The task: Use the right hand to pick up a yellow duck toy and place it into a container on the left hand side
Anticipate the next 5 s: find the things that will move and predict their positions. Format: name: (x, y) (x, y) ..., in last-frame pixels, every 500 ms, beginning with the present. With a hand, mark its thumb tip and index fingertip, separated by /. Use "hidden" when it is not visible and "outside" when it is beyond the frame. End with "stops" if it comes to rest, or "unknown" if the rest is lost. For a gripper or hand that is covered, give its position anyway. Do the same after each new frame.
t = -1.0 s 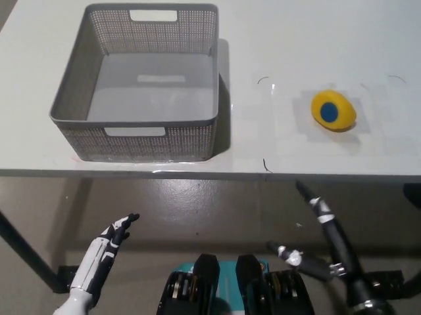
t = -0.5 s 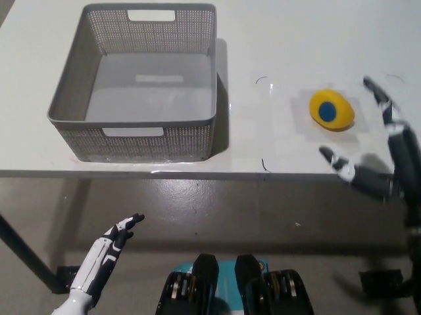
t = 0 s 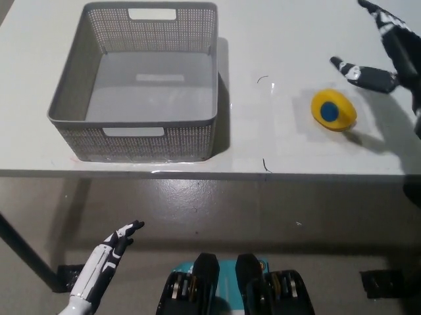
yellow rubber duck: (334, 110) (334, 110) (334, 110) (334, 110) (332, 114) (330, 112) (341, 98) (343, 85) (328, 27) (244, 8) (178, 3)
left robot hand: (125, 237)/(143, 223) (126, 238)/(143, 224) (126, 238)/(144, 224) (126, 238)/(144, 223) (126, 238)/(146, 224) (126, 237)/(146, 223) (126, 237)/(147, 223) (128, 234)/(149, 220) (129, 233)/(150, 220) (134, 236)/(155, 223) (143, 237)/(161, 224)
right robot hand: (332, 59)/(360, 1) (319, 70)/(341, 20) (320, 106)/(335, 70) (316, 119)/(332, 87) (316, 126)/(334, 94) (316, 122)/(330, 92) (338, 112)/(343, 75) (338, 88)/(341, 63) (327, 31)/(327, 1) (244, 11)/(245, 0) (178, 9)/(180, 0)

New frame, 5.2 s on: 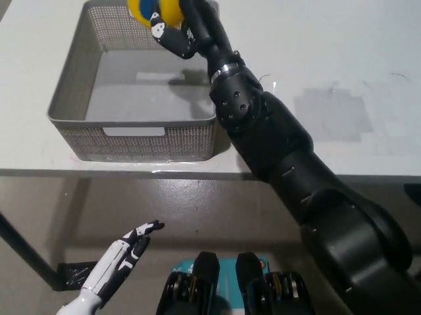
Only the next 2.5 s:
yellow rubber duck: (157, 5) (131, 50) stops
left robot hand: (148, 238)/(163, 224) (153, 235)/(168, 223) (155, 238)/(171, 226) (155, 241)/(170, 228) (149, 230)/(165, 218) (142, 220)/(158, 207)
right robot hand: (156, 13)/(159, 0) (147, 41)/(192, 0) (211, 6)/(273, 0) (332, 36)/(412, 0) (317, 166)/(368, 92) (286, 234)/(318, 172)

